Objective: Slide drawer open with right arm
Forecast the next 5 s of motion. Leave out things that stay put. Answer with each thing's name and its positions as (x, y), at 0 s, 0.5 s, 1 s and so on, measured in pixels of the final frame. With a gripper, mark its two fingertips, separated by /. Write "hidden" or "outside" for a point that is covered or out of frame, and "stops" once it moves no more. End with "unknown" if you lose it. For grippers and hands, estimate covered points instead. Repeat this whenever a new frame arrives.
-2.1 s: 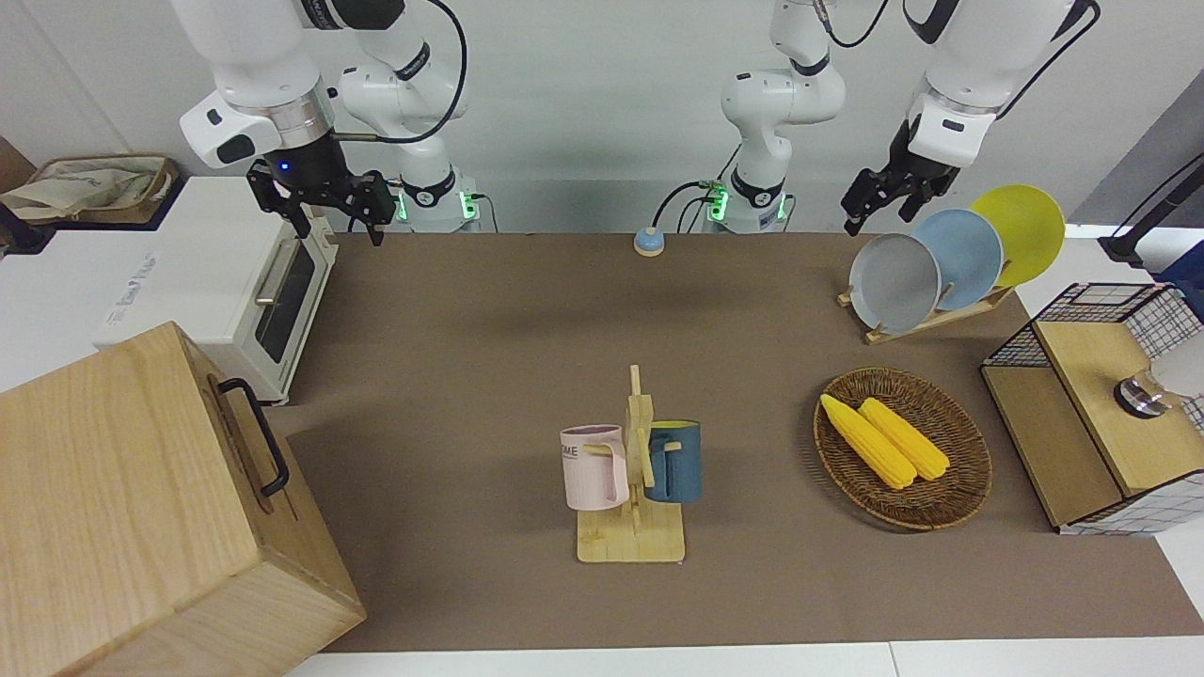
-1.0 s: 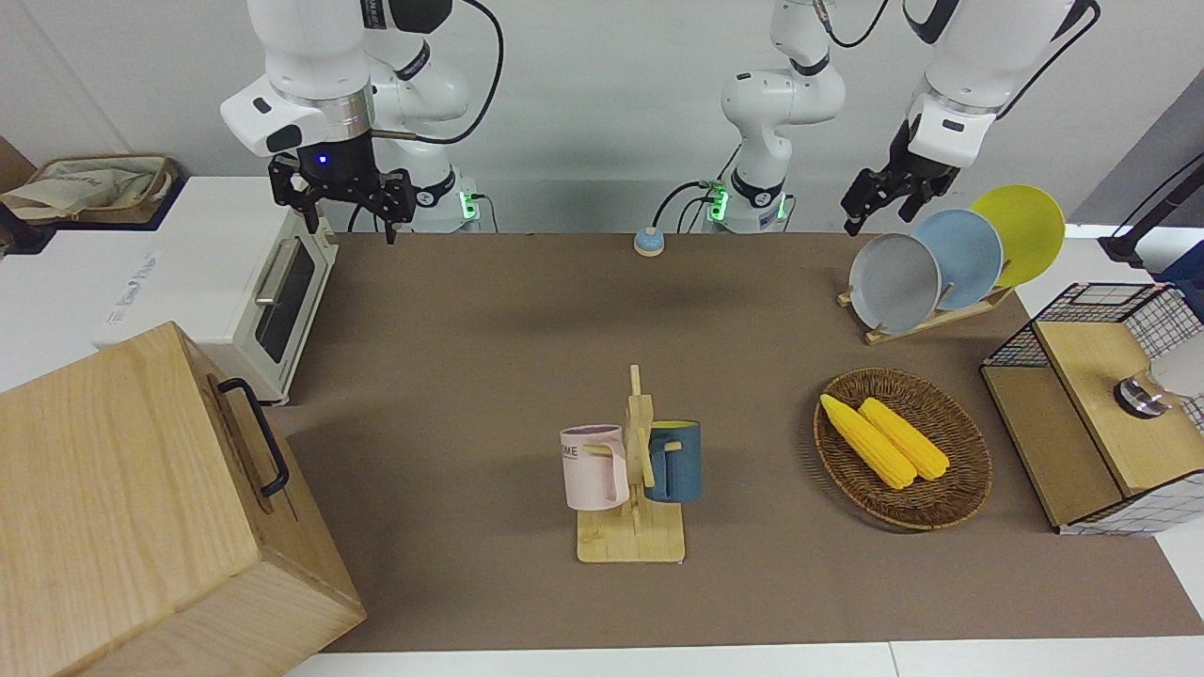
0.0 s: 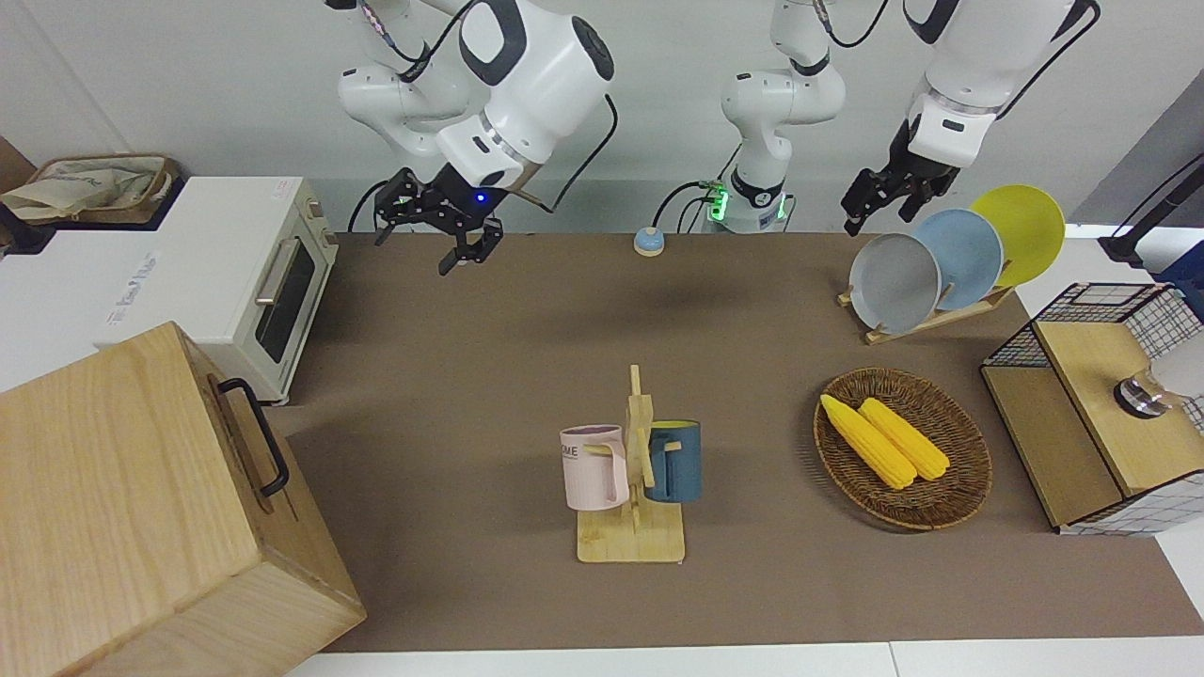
robot's right gripper: (378, 241)/(439, 268) (380, 274)/(426, 308) (377, 297)/(417, 332) (378, 307)/(417, 342) (355, 327)/(390, 364) (345, 359)/(375, 392) (303, 394)/(330, 422) (275, 418)/(300, 442) (247, 437)/(266, 453) (247, 449)/(253, 454) (261, 443)/(266, 448)

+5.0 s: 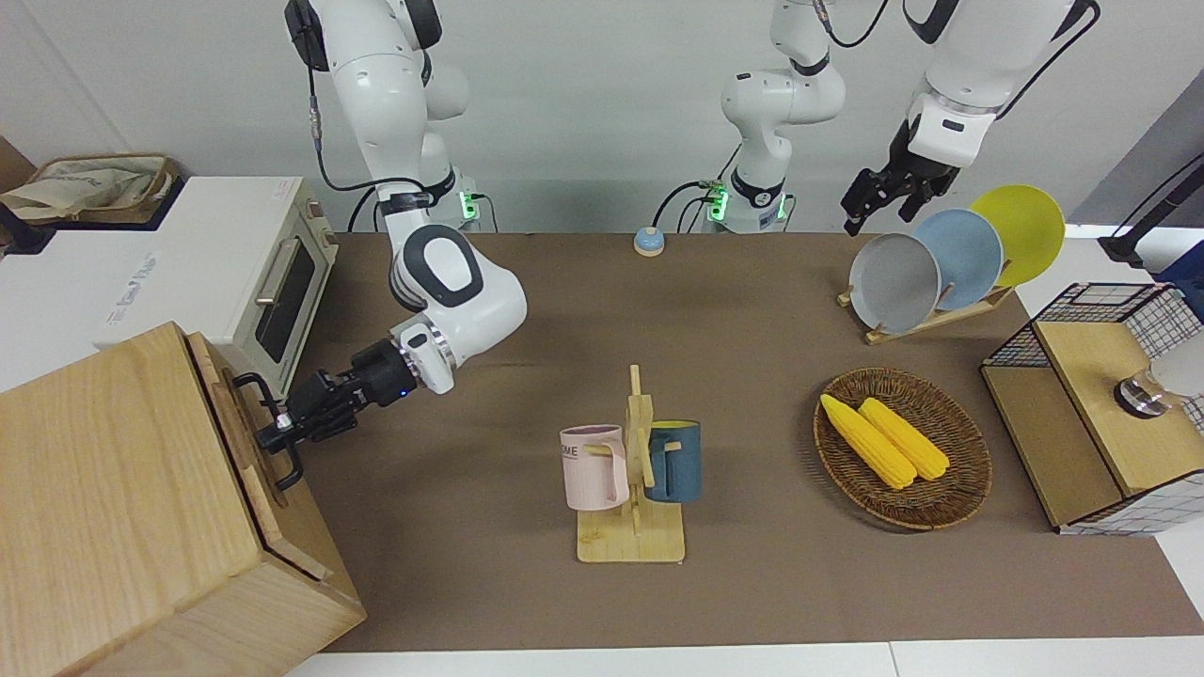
wooden drawer with black handle: (169, 500) (231, 467) (289, 434) (325, 413) (344, 402) stops
small green box: hidden (261, 427) (324, 394) (361, 372) (380, 359) stops
robot's right gripper: (261, 443)/(266, 448) (340, 400)/(345, 405) (396, 367)/(400, 372) (430, 346)/(434, 351) (451, 332)/(454, 337) (451, 330)/(454, 334) (462, 285)/(477, 314) (476, 280)/(489, 310) (490, 272)/(512, 296) (470, 253)/(515, 270) (425, 236)/(488, 246)

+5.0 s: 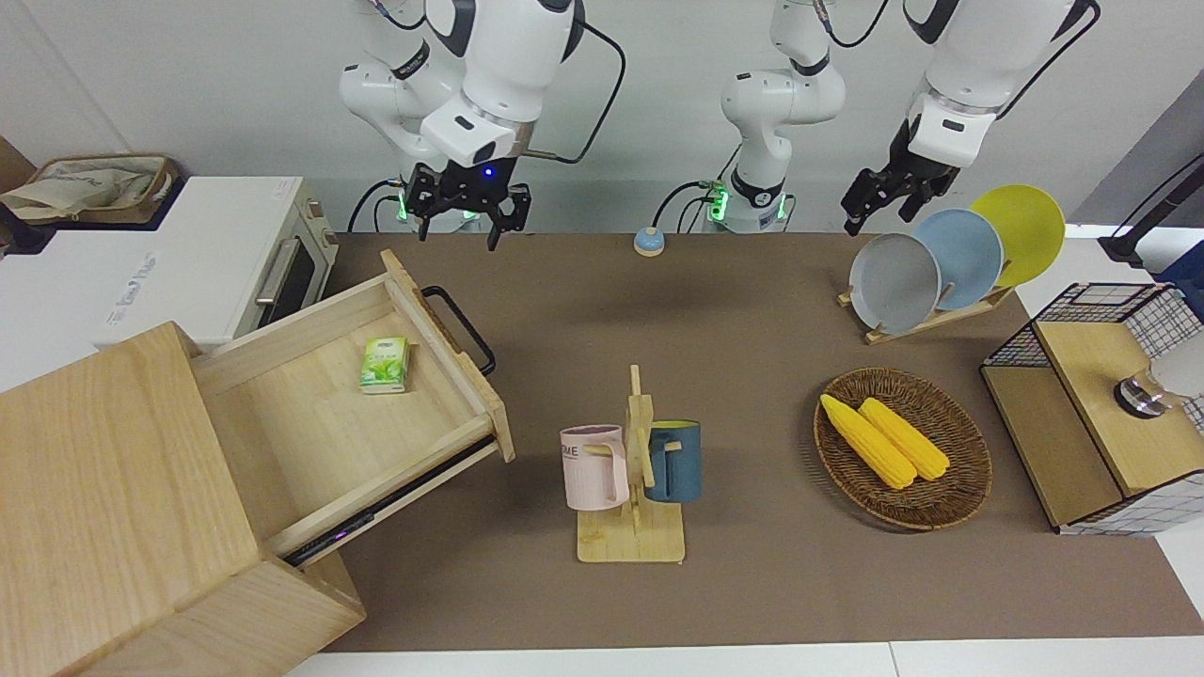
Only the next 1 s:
robot's right gripper: (425, 236)/(488, 246) (372, 231)/(438, 236) (337, 230)/(403, 232)

